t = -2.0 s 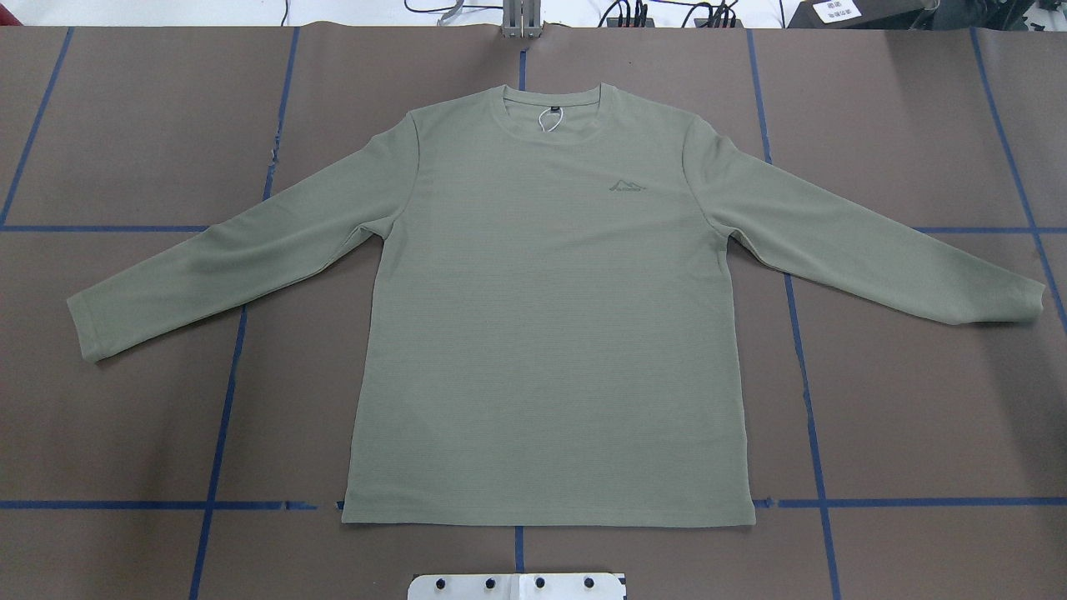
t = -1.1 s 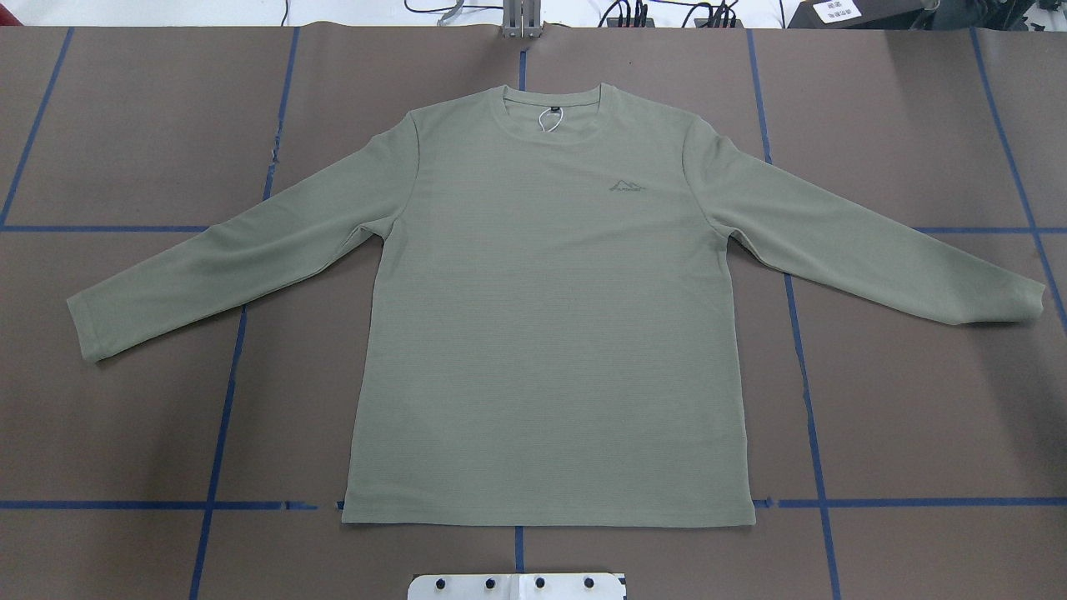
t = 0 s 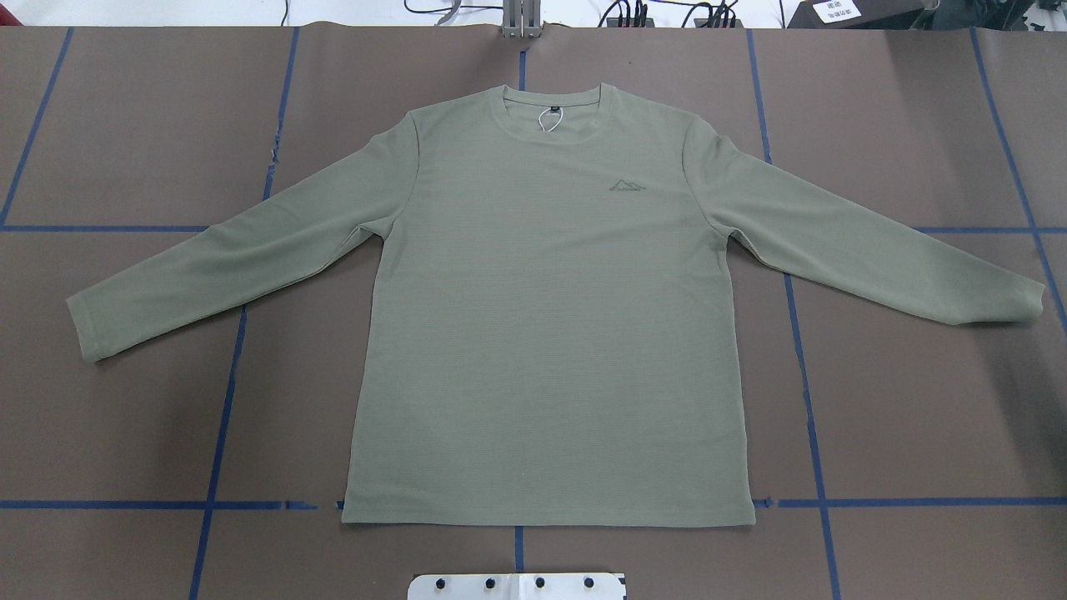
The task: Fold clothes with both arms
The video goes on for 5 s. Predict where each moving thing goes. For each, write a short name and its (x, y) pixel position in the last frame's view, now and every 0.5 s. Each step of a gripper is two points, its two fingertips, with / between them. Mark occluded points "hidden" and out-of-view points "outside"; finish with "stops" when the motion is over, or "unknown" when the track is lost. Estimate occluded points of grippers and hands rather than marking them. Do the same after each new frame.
robot's right gripper: outside (1047, 272)/outside (1027, 292)/outside (1025, 306)/outside (1015, 310)/(1065, 300) (1017, 309)/(1050, 302) (1020, 309)/(1044, 304) (1030, 305)/(1030, 305) (1030, 306)/(1031, 306) (1014, 307)/(1057, 298) (1016, 308)/outside

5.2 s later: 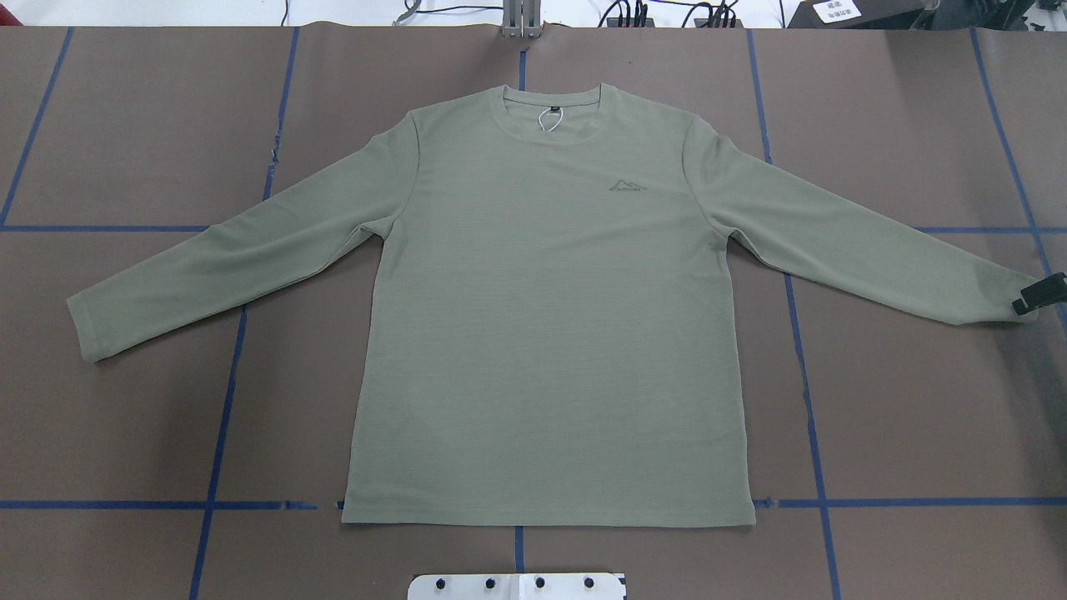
green long-sleeve shirt: (552, 302) (552, 302) (552, 302) (552, 302) (552, 302) (547, 301) (533, 301) (516, 304) (508, 307) stops
robot's right gripper: (1017, 309)/outside (1020, 312)/outside (1025, 313)/(1055, 308) (1032, 309)/(1038, 308) (1027, 292)/(1029, 292) (969, 225)/(971, 225) (813, 144)/(815, 144) (656, 93)/(658, 93) (516, 100)/(518, 99) (457, 149)/(460, 148) (427, 181)/(430, 180)

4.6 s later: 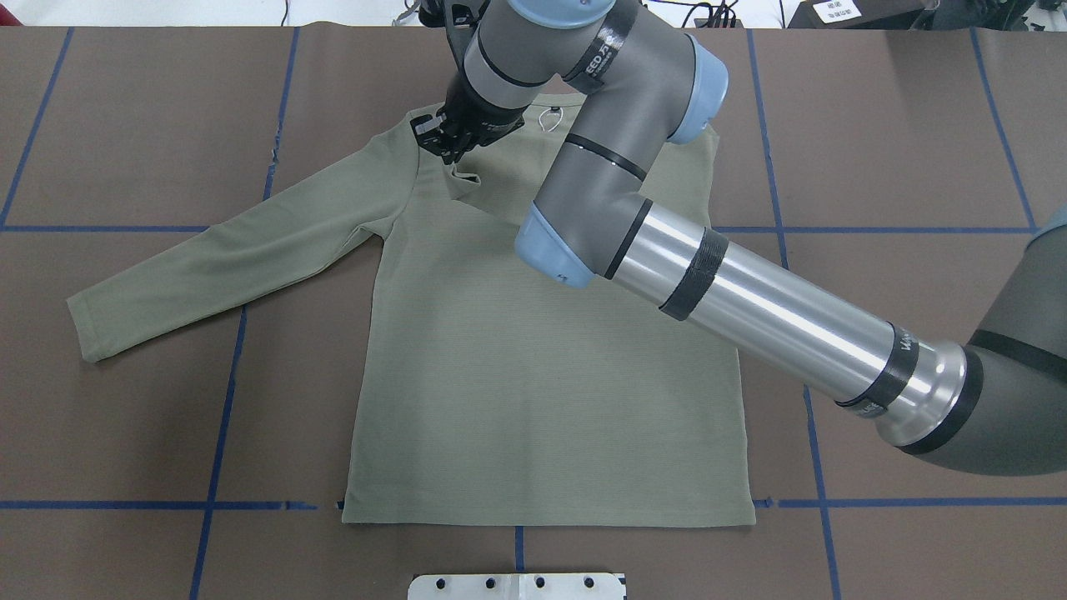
robot's left gripper: outside outside outside outside outside outside outside/(42, 217) (39, 294)/(100, 285) (57, 320)/(119, 309) (47, 320)/(110, 313) (46, 322)/(109, 315)
robot's right gripper: (447, 158)/(449, 157) (428, 184)/(430, 184) (409, 198)/(412, 198) (362, 201)/(387, 194) (343, 203)/(408, 191) (438, 211)/(506, 204) (627, 193)/(696, 188) (807, 192)/(876, 180) (899, 203)/(965, 188) stops

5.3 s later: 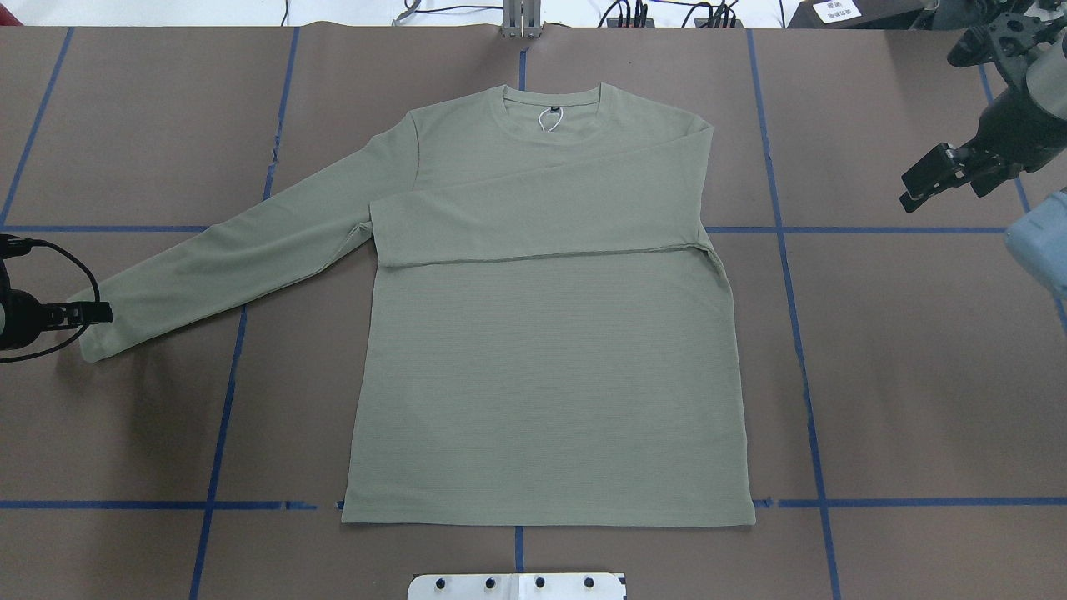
green long-sleeve shirt: (507, 308) (507, 308) (507, 308) (507, 308) (507, 308) (507, 308) (513, 308) (520, 308) (533, 309) (545, 312) (551, 315)
robot's left gripper: (49, 321)/(109, 315) (53, 320)/(113, 313) (56, 320)/(112, 313) (69, 319)/(106, 314) (79, 318)/(102, 314) (95, 311)/(98, 311) (105, 312)/(107, 312) (177, 286)/(179, 286) (299, 201)/(301, 200) (423, 85)/(424, 84) (574, 108)/(575, 107)
robot's right gripper: (906, 206)/(972, 192) (907, 204)/(973, 189) (907, 202)/(974, 187) (907, 201)/(973, 186) (908, 201)/(974, 186) (912, 200)/(978, 185) (916, 200)/(983, 186) (944, 206)/(1013, 194) (1006, 224)/outside (1036, 237)/outside (1038, 240)/outside

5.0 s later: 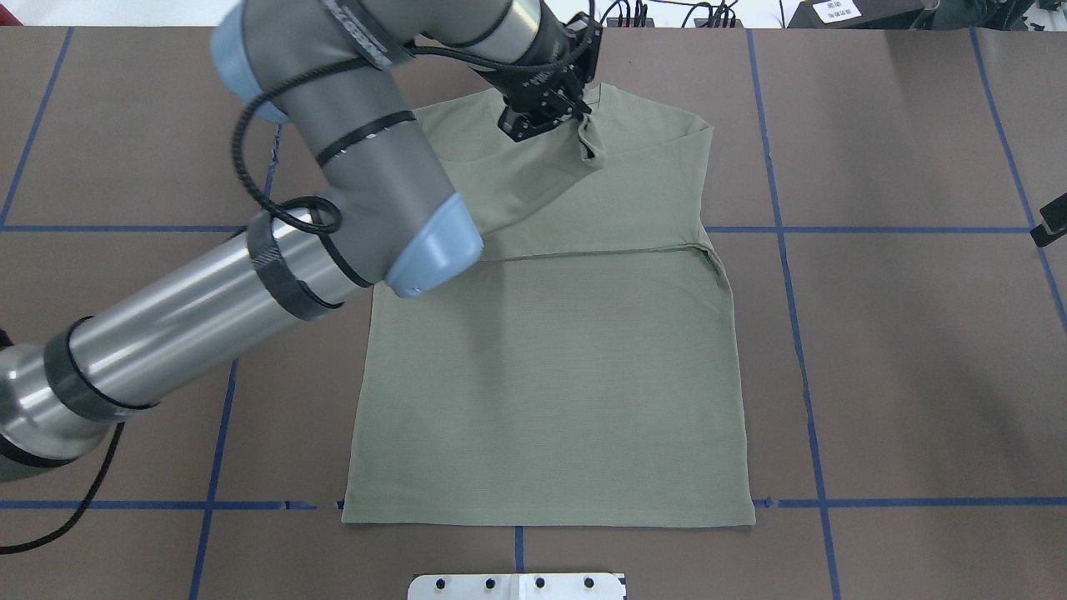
robot's left gripper: (581, 113)/(583, 111) (647, 153)/(649, 151) (676, 186)/(677, 184) (704, 212)/(727, 187) (645, 218)/(698, 171) (476, 262)/(540, 231) (373, 297)/(444, 288) (300, 312)/(371, 317) (284, 315)/(355, 325) (291, 322)/(363, 329) (289, 323)/(362, 330)
robot's right gripper: (1038, 240)/outside (1038, 240)/outside (1036, 237)/outside (1027, 228)/outside (1016, 222)/outside (976, 226)/(1042, 222) (891, 268)/(955, 270) (782, 330)/(848, 341) (707, 414)/(774, 427) (694, 479)/(760, 494) (697, 503)/(762, 519)

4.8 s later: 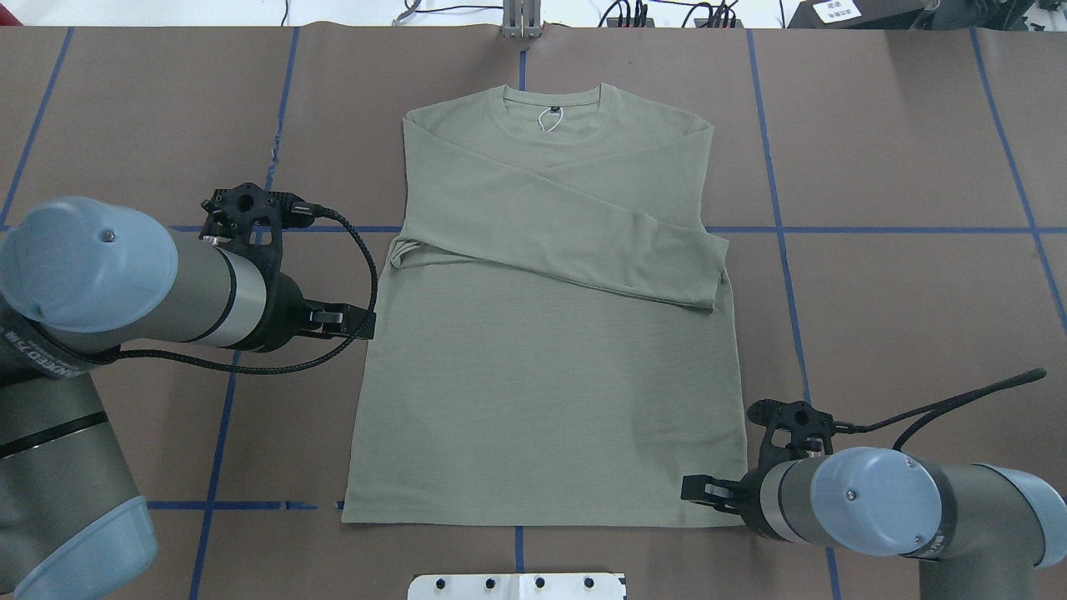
robot's left gripper: (291, 322)/(364, 329) (286, 324)/(360, 331) (286, 323)/(361, 331) (286, 323)/(361, 330) (286, 322)/(361, 330) (287, 322)/(362, 330) (289, 321)/(364, 328) (285, 325)/(361, 331) (303, 433)/(378, 423) (314, 490)/(386, 475) (318, 498)/(382, 484)
robot's right gripper: (695, 494)/(761, 510) (700, 504)/(766, 521) (716, 507)/(782, 524) (713, 508)/(777, 524) (719, 513)/(762, 524) (725, 514)/(755, 521) (736, 516)/(743, 517) (736, 504)/(738, 505) (735, 480)/(737, 480) (733, 465)/(736, 466) (732, 460)/(735, 461)

